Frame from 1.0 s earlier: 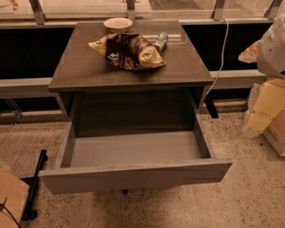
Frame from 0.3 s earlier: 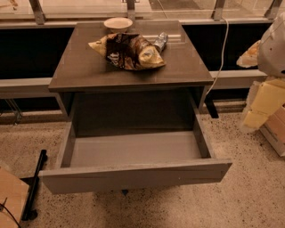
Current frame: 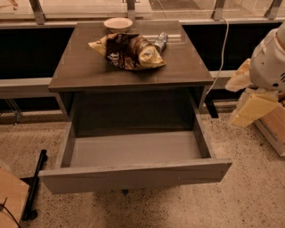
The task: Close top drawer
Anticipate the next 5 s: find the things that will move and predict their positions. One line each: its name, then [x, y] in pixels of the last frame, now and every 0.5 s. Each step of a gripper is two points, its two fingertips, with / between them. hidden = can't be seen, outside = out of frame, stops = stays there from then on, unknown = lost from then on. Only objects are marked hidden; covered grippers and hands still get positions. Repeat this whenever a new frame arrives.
grey top drawer: [135, 140] [135, 140] [135, 140] [135, 140] [135, 140] [135, 138] [134, 134] [134, 131] [134, 122] [133, 112] [132, 105]
robot gripper with yellow padded fingers: [227, 87]/[232, 124] [215, 124]/[219, 136] [205, 149]/[208, 153] [197, 160]/[200, 164] [192, 171]/[195, 176] [187, 178]/[190, 182] [183, 178]/[187, 182] [182, 174]/[185, 178] [180, 167]/[183, 171] [180, 160]/[183, 164] [180, 153]/[183, 157]

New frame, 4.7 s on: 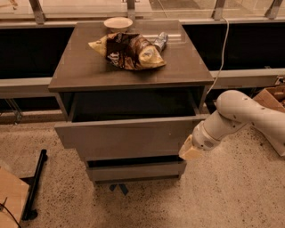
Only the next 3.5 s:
grey top drawer: [132, 105] [132, 105] [132, 103] [132, 100] [131, 97] [131, 95] stops
robot gripper with yellow padded fingers: [179, 154]/[182, 158] [180, 153]/[183, 157] [180, 146]/[183, 150] [179, 137]/[182, 140] [179, 127]/[181, 130] [179, 125]/[181, 128] [179, 123]/[182, 126] [179, 122]/[182, 125]

